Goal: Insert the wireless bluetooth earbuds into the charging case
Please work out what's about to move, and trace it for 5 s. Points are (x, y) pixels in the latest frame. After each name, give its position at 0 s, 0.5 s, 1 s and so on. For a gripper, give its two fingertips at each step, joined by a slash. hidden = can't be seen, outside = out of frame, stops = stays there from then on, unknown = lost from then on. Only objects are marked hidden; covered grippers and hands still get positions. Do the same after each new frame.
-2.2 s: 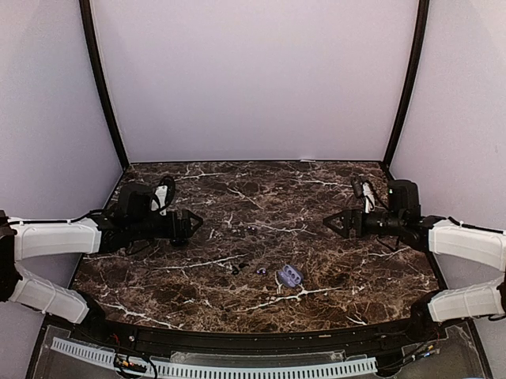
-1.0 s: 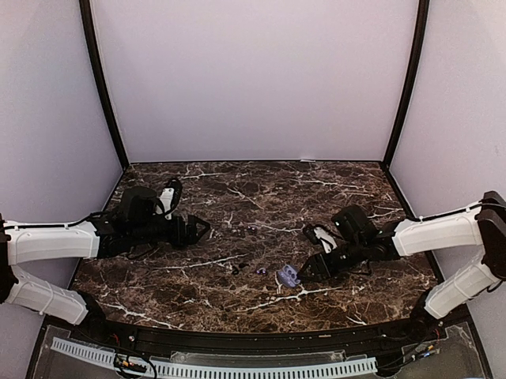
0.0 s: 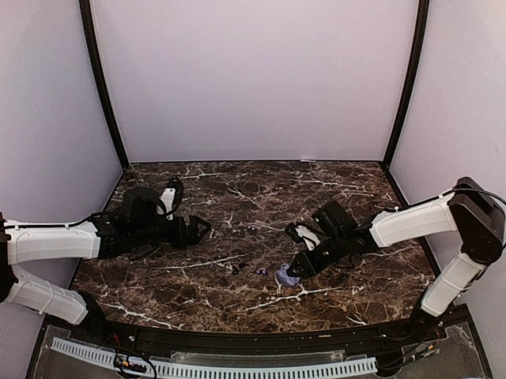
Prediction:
lavender charging case: (287, 275) (288, 245) (289, 216) (290, 199) (290, 201) (290, 200) (288, 201) (281, 203) (278, 210) (288, 225) (295, 234)
robot's left gripper: (186, 224)/(210, 227) (221, 216)/(242, 221) (269, 222)/(288, 225) (280, 212)/(292, 212) (280, 209)/(286, 209) (281, 208)/(288, 207) (281, 208)/(284, 207) (273, 209)/(274, 209) (264, 208)/(264, 209) (285, 216)/(285, 217) (290, 223)/(290, 224)
robot's right gripper: (289, 273)/(295, 270) (289, 214)/(297, 212) (294, 196)/(302, 195) (292, 201)/(301, 199) (292, 201)/(301, 200) (292, 201)/(301, 200) (287, 200)/(306, 198) (304, 192)/(330, 191) (313, 227)/(327, 218) (305, 254)/(309, 233) (299, 256)/(303, 237)

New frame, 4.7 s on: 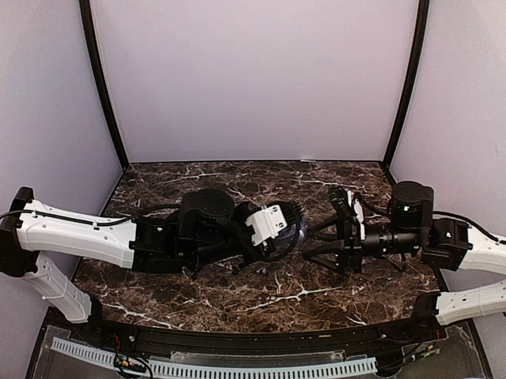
lavender charging case: (294, 232) (296, 235) (298, 233) (299, 232) (298, 230) (297, 229) (298, 228) (302, 226) (306, 222) (308, 221) (309, 219)
robot's left gripper: (286, 222)/(286, 223) (291, 225)/(291, 226) (292, 224)/(293, 225) (292, 221)/(293, 222) (289, 212)/(296, 228) (293, 219)/(294, 221) (293, 216)/(293, 218) (293, 215)/(293, 216) (296, 211)/(296, 213) (296, 210)/(298, 214) (287, 199)/(299, 221)
robot's right gripper: (303, 256)/(307, 234) (300, 252)/(304, 238) (301, 248)/(305, 235) (304, 243)/(307, 235) (306, 241)/(309, 233) (307, 241)/(309, 233) (303, 246)/(309, 228) (299, 239)/(304, 226) (299, 235)/(305, 223) (302, 232)/(307, 223) (306, 233)/(310, 224)

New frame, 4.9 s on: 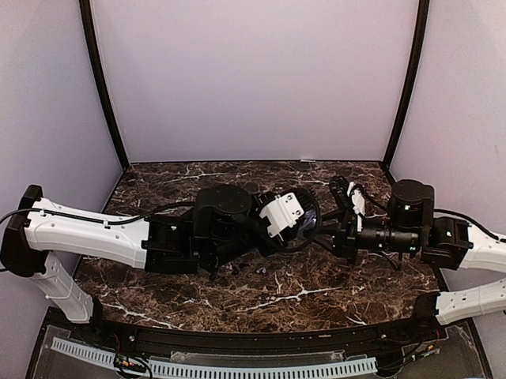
lavender charging case: (307, 219) (318, 222) (324, 220) (331, 222) (335, 225) stops
small purple earbud: (261, 271) (261, 271) (261, 271) (261, 271) (261, 270) (262, 269) hidden (255, 257) stops
robot's left gripper: (290, 200)/(302, 220) (251, 188)/(267, 214) (230, 216)/(240, 225) (251, 253)/(257, 263) (261, 262)/(264, 274) (262, 260)/(267, 274) (258, 248)/(264, 260) (255, 245)/(261, 253) (248, 249)/(253, 255) (250, 248)/(256, 254) (255, 242)/(260, 247)
robot's right gripper: (305, 233)/(309, 224) (317, 237)/(320, 227) (322, 238)/(324, 227) (333, 236)/(334, 224) (332, 245)/(333, 232) (335, 242)/(336, 229) stops

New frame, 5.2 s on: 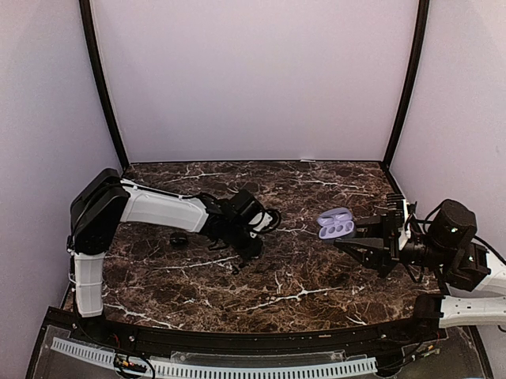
robot's left gripper: (254, 248)/(259, 252) (250, 247)/(258, 252) (241, 248)/(247, 251) (242, 255)/(247, 258) (255, 246)/(259, 248) (253, 244)/(261, 248) (252, 246)/(260, 251) (253, 252)/(260, 257) (253, 254)/(259, 259) (252, 243)/(260, 251) (262, 243)/(266, 252)

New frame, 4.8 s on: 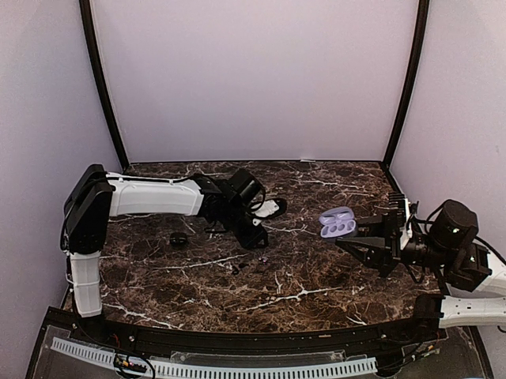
lavender charging case: (338, 223) (338, 222) (338, 221) (339, 220) (340, 219) (337, 215) (319, 226) (312, 226) (310, 221) (310, 217) (308, 215)
small purple earbud: (263, 259) (262, 260) (262, 261) (261, 264) (259, 267) (256, 226) (264, 210) hidden hidden hidden hidden
robot's left gripper: (261, 238)/(266, 247) (264, 248)/(266, 255) (261, 252)/(262, 258) (263, 260)/(264, 265) (265, 266)/(265, 266) (256, 224)/(256, 224) (255, 188)/(255, 189) (290, 215)/(291, 215) (298, 206)/(298, 207) (310, 208)/(311, 208) (312, 206)/(312, 207)
robot's right gripper: (337, 239)/(339, 227) (338, 239)/(340, 226) (338, 238)/(340, 226) (338, 238)/(339, 226) (339, 236)/(341, 224) (335, 232)/(337, 221) (316, 247)/(317, 234) (311, 242)/(312, 229) (308, 238)/(309, 226) (307, 230)/(308, 218) (306, 231)/(308, 220)

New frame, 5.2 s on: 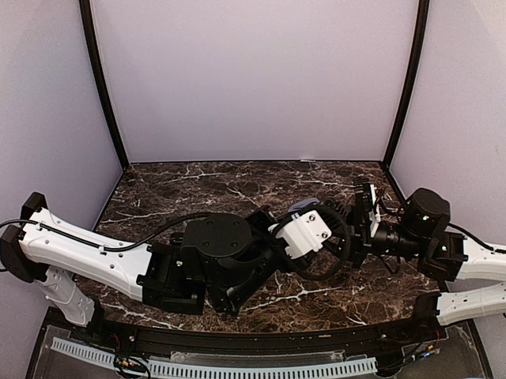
lavender charging case: (307, 214) (309, 211) (313, 209) (322, 203) (330, 201) (334, 200) (331, 201) stops
small purple earbud: hidden hidden hidden (330, 205) (338, 202) (342, 200) (339, 202) stops
small purple earbud: hidden hidden hidden hidden (251, 229) (251, 229) hidden hidden (240, 227) hidden hidden
robot's left gripper: (313, 206)/(313, 207) (315, 208)/(315, 208) (314, 208)/(318, 215) (297, 198)/(307, 214) (213, 153)/(228, 160) (242, 204)/(251, 209) (254, 221)/(267, 227) (239, 222)/(252, 230) (208, 225)/(220, 232) (249, 217)/(256, 222) (254, 220)/(261, 224)
robot's right gripper: (306, 231)/(308, 220) (308, 228)/(310, 217) (311, 226)/(312, 215) (318, 218)/(321, 207) (329, 212)/(333, 203) (330, 212)/(334, 204) (329, 213)/(333, 205) (326, 216)/(330, 208) (327, 218)/(331, 209) stops

